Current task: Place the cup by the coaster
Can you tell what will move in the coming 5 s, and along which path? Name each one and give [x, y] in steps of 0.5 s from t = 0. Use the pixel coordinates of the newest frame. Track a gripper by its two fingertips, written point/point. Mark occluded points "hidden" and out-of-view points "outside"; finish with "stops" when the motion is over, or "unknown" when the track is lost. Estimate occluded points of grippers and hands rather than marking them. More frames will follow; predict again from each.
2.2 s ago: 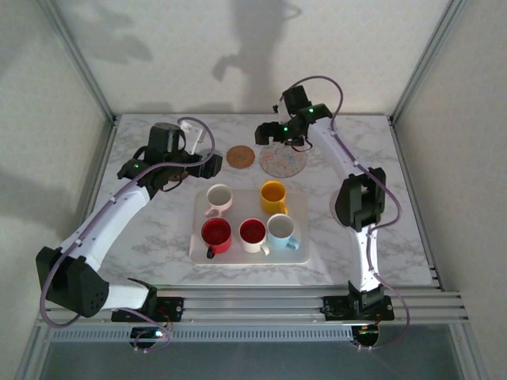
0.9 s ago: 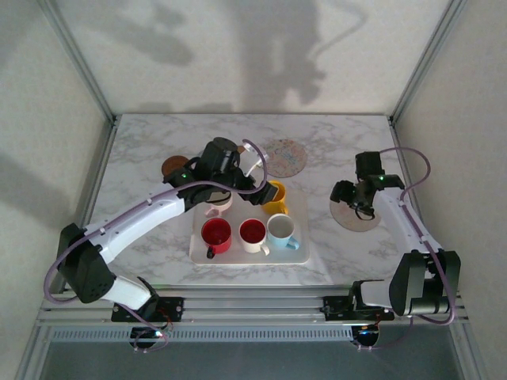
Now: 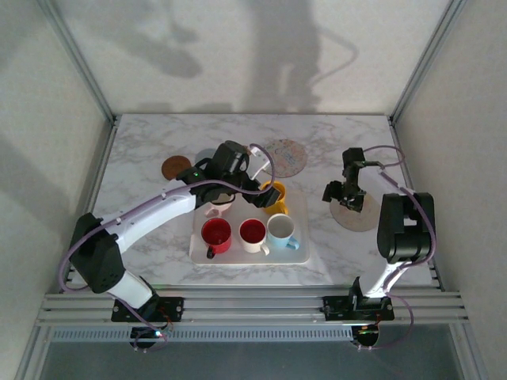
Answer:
beige round coaster: [355, 207] [355, 207] [354, 208] [353, 209] [351, 205] [345, 192] [339, 179] [336, 174] [333, 168] stops
robot's left gripper: [258, 174]/[277, 192] [258, 175]/[278, 194] [257, 175]/[277, 193] [251, 173]/[272, 192] [243, 177]/[265, 194] [239, 176]/[262, 192] [240, 174]/[264, 189] [242, 166]/[265, 180] [246, 165]/[268, 180] stops
robot's right gripper: [329, 201]/[348, 208] [329, 202]/[346, 206] [335, 204]/[346, 206] [340, 204]/[344, 205] [337, 195]/[337, 195] [335, 177]/[335, 177] [329, 166]/[329, 166] [325, 159]/[325, 159] [324, 156]/[324, 156] stops

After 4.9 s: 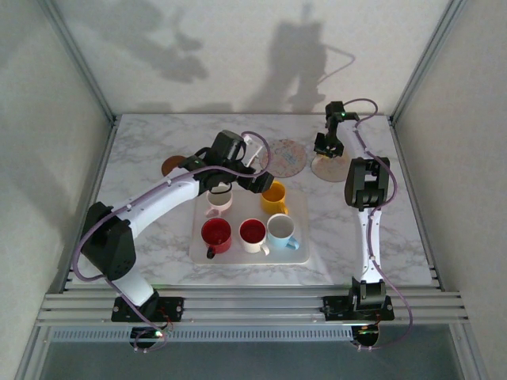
robot's left gripper: [247, 164]/[269, 178] [246, 164]/[269, 177] [246, 164]/[269, 177] [245, 159]/[267, 173] [234, 156]/[258, 170] [215, 162]/[242, 173] [195, 194]/[223, 201] [192, 231]/[219, 232] [198, 247]/[222, 247] [200, 248]/[222, 249] [203, 250]/[222, 252]
robot's right gripper: [322, 155]/[323, 155] [318, 150]/[326, 153] [315, 148]/[331, 153] [311, 143]/[335, 150] [301, 140]/[327, 146] [292, 159]/[319, 159] [291, 194]/[315, 190] [286, 217]/[306, 214] [284, 216]/[304, 215] stops

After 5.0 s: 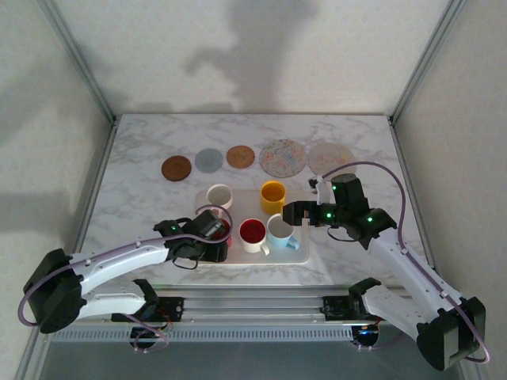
red mug: [216, 237] [216, 237] [216, 237] [216, 237] [216, 237] [217, 234] [217, 235] [219, 235] [222, 223] [212, 193] [176, 153]
robot's left gripper: [203, 250]/[222, 252] [208, 249]/[221, 251] [211, 250]/[221, 251] [214, 250]/[222, 251] [211, 249]/[222, 252] [212, 251]/[219, 252] [214, 251]/[217, 252] [216, 255]/[219, 256] [215, 245]/[219, 246] [211, 209]/[215, 209] [174, 174]/[179, 174]
robot's right gripper: [282, 213]/[302, 213] [282, 213]/[303, 213] [283, 214]/[303, 214] [283, 214]/[303, 214] [284, 214]/[304, 214] [284, 214]/[305, 213] [284, 214]/[305, 213] [284, 214]/[305, 213] [284, 211]/[305, 210] [281, 198]/[302, 196] [274, 183]/[295, 180]

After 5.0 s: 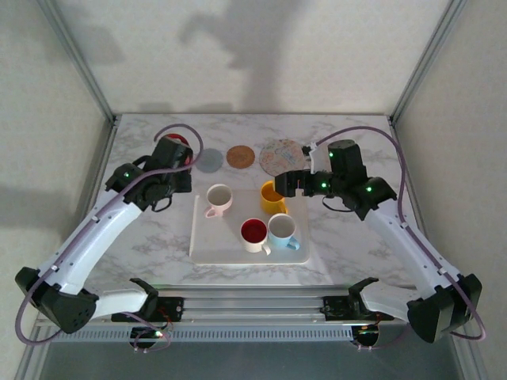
robot's right gripper: [274, 183]/[295, 180] [266, 181]/[288, 180] [260, 173]/[282, 172] stops

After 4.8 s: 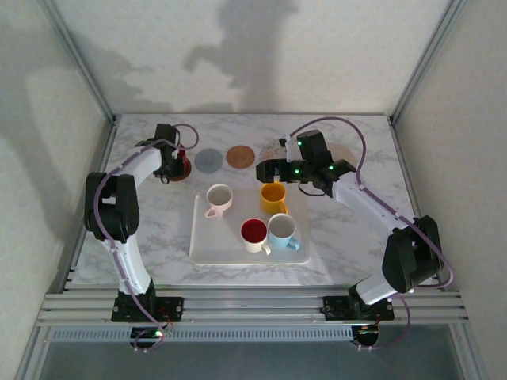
robot's left gripper: [172, 173]/[175, 173] [168, 173]/[178, 173] [154, 163]/[178, 161] [146, 143]/[177, 141] [173, 173]/[202, 180] [187, 197]/[214, 207] [197, 206]/[221, 215] [202, 212]/[223, 219] [205, 213]/[223, 221] [209, 215]/[224, 221] [210, 216]/[223, 221]
robot's right gripper: [258, 173]/[280, 171] [258, 173]/[280, 171] [259, 172]/[281, 171] [265, 173]/[288, 170] [272, 182]/[295, 177] [275, 194]/[298, 190] stops

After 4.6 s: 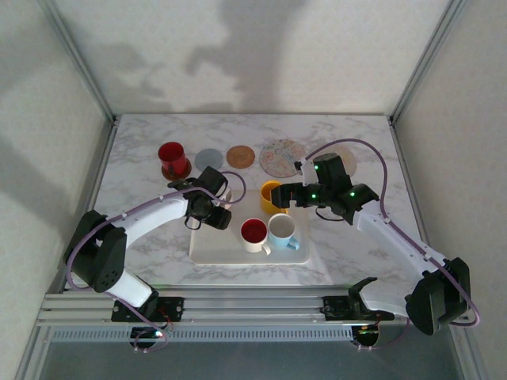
pale pink mug: [219, 199] [219, 199] [219, 199] [219, 199] [219, 198] [218, 196] [217, 192] [215, 181] [211, 165] [208, 153] [208, 152]
robot's left gripper: [209, 215]/[224, 221] [210, 215]/[223, 220] [210, 213]/[220, 218] [210, 214]/[219, 218] [211, 214]/[216, 217] [212, 214]/[216, 216] [211, 211]/[214, 212] [210, 191]/[213, 192] [203, 174]/[207, 175] [203, 168]/[206, 168] [204, 164]/[207, 165]
robot's right gripper: [273, 196]/[296, 194] [273, 196]/[295, 194] [272, 196]/[295, 193] [272, 196]/[295, 193] [272, 196]/[295, 193] [273, 195]/[296, 192] [273, 194]/[296, 190] [273, 190]/[296, 186] [269, 185]/[292, 181] [263, 179]/[285, 176] [260, 178]/[282, 174]

